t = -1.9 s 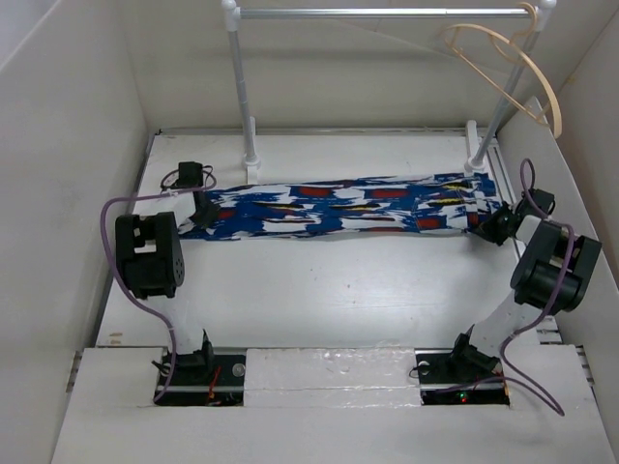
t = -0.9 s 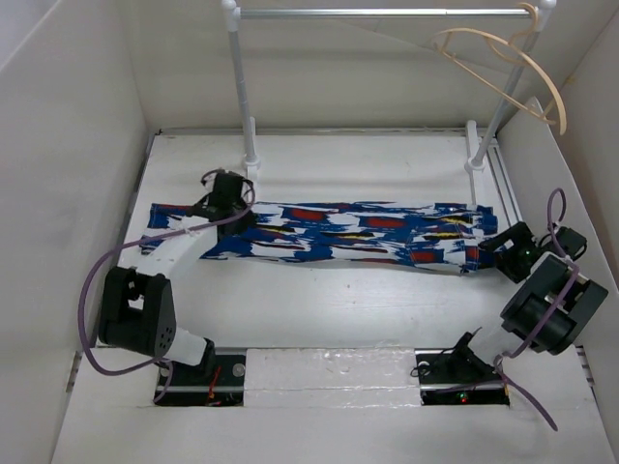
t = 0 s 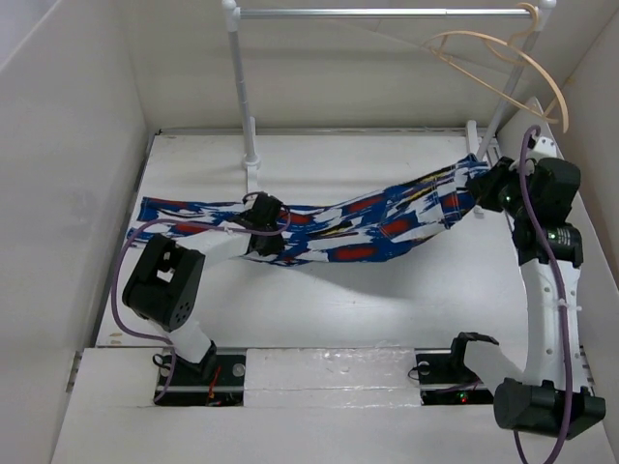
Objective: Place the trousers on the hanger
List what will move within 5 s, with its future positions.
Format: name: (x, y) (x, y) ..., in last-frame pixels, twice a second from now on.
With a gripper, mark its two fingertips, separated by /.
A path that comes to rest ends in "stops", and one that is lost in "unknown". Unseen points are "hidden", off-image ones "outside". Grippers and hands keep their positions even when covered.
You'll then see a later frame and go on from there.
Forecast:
blue patterned trousers: (327, 224) (355, 232) (362, 236) (333, 235) (291, 245) (289, 241) (288, 244) stops
beige clothes hanger: (506, 68) (507, 67) (507, 66) (506, 67) (508, 66) (506, 67) (505, 67) (507, 67) (506, 66) (505, 67) (492, 66)
robot's left gripper: (279, 249)/(282, 248) (330, 251)/(333, 250) (382, 273)/(384, 273) (277, 182)/(280, 180) (179, 157)/(185, 151) (229, 212)/(234, 207) (197, 261)/(199, 256) (285, 196)/(287, 195) (293, 241)/(295, 240) (296, 236)/(298, 236) (299, 222)/(301, 222)
robot's right gripper: (471, 181)/(472, 181) (509, 171)/(509, 171) (478, 159)/(478, 159) (361, 138)/(361, 138) (201, 218)/(218, 210) (318, 221)/(318, 221) (350, 268)/(350, 268) (364, 164)/(364, 164) (525, 60)/(565, 55) (531, 91)/(565, 90) (506, 105)/(511, 104)

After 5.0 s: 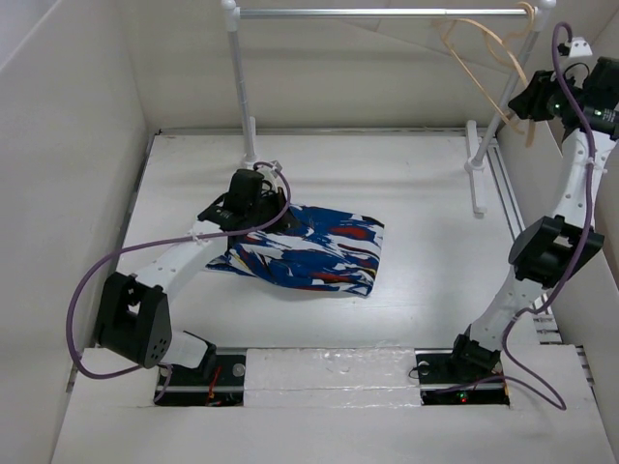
beige clothes hanger: (493, 66) (481, 65) (471, 68) (469, 86) (432, 145) (419, 175) (408, 207) (407, 217) (386, 236) (374, 247) (369, 246)
robot's left gripper: (299, 224)/(301, 224) (299, 218)/(302, 217) (318, 163)/(330, 161) (363, 141)/(376, 138) (409, 159)/(423, 155) (411, 170)/(424, 165) (411, 200)/(417, 197) (404, 222)/(407, 220) (380, 243)/(383, 241) (369, 253)/(371, 252) (365, 254)/(367, 253)
robot's right gripper: (510, 101)/(519, 100) (493, 96)/(496, 95) (486, 91)/(490, 90) (483, 110)/(487, 109) (438, 177)/(441, 176) (416, 194)/(420, 193) (409, 226)/(413, 225) (382, 255)/(407, 250) (390, 246)/(390, 246) (371, 254)/(379, 254) (369, 261)/(372, 261)

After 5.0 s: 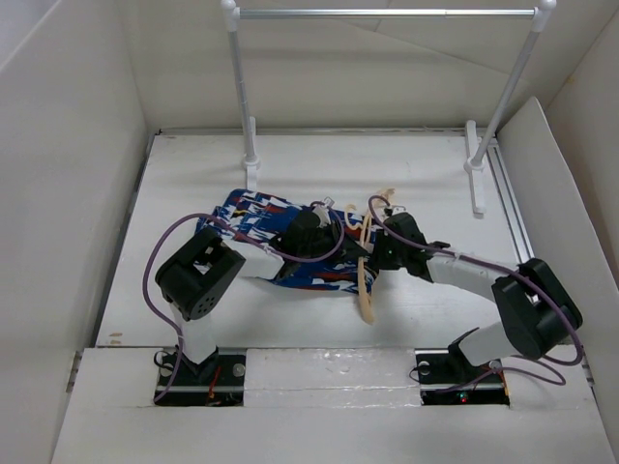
blue patterned trousers: (291, 245) (322, 241) (341, 240) (344, 237) (345, 234) (342, 236) (339, 237) (343, 239) stops
beige clothes hanger: (369, 246) (355, 242) (339, 242) (336, 235) (336, 225) (342, 230) (345, 232) (337, 240) stops
robot's left gripper: (365, 254)/(367, 253) (349, 252)/(352, 250) (324, 246)/(327, 245) (318, 240)/(321, 239) (321, 218)/(325, 217) (337, 227)/(342, 227) (345, 224)/(349, 224) (346, 212)/(348, 211) (304, 204)/(306, 203) (301, 219)/(304, 218) (302, 220)/(305, 219)
robot's right gripper: (369, 261)/(372, 261) (398, 239)/(398, 239) (431, 243)/(431, 243) (431, 236)/(431, 236) (426, 245)/(426, 245) (412, 244)/(429, 245) (340, 258)/(354, 252) (326, 244)/(331, 242) (307, 250)/(314, 248) (316, 258)/(321, 258) (319, 261)/(327, 260)

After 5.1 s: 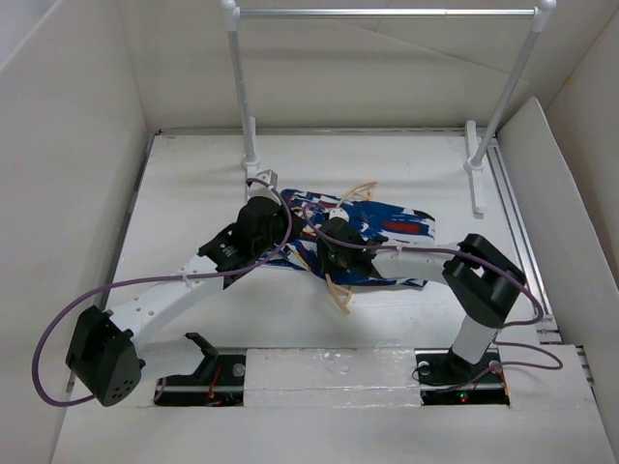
blue patterned trousers: (346, 240) (343, 232) (354, 200) (398, 162) (427, 135) (434, 127) (436, 111) (468, 119) (466, 121) (462, 112) (465, 121)
beige clothes hanger: (339, 241) (331, 228) (365, 180) (407, 130) (435, 97) (454, 91) (472, 81) (496, 78) (495, 81) (487, 71) (490, 75)
robot's left gripper: (302, 221)/(304, 220) (300, 218)/(302, 217) (302, 201)/(304, 200) (306, 194)/(314, 193) (303, 200)/(312, 199) (304, 208)/(313, 207) (306, 209)/(315, 209) stops
robot's right gripper: (319, 264)/(324, 263) (321, 251)/(321, 251) (361, 201)/(361, 201) (407, 109)/(407, 109) (434, 85)/(434, 85) (443, 80)/(443, 81) (463, 72)/(463, 72) (492, 68)/(492, 69) (491, 72)/(491, 73) (481, 54)/(481, 55) (485, 60)/(485, 61)

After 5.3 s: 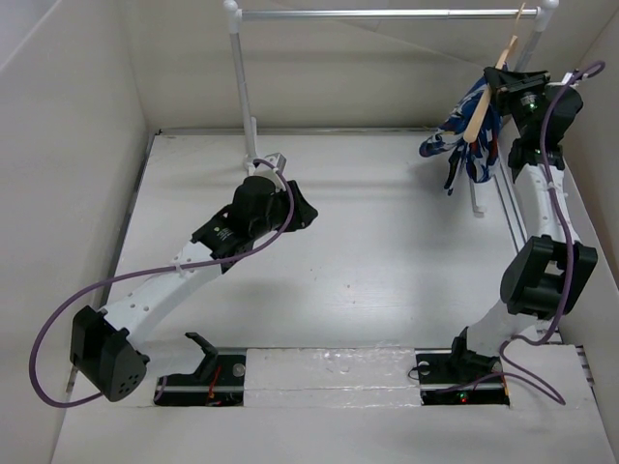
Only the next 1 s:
blue patterned trousers: (468, 132) (466, 118) (468, 116)
beige clothes hanger: (492, 82) (482, 74) (483, 77)
robot's left gripper: (306, 213)/(316, 212) (307, 192)/(325, 190) (285, 177)/(309, 172)
robot's right gripper: (490, 67)/(490, 70) (555, 23)/(567, 43) (384, 176)/(400, 163)

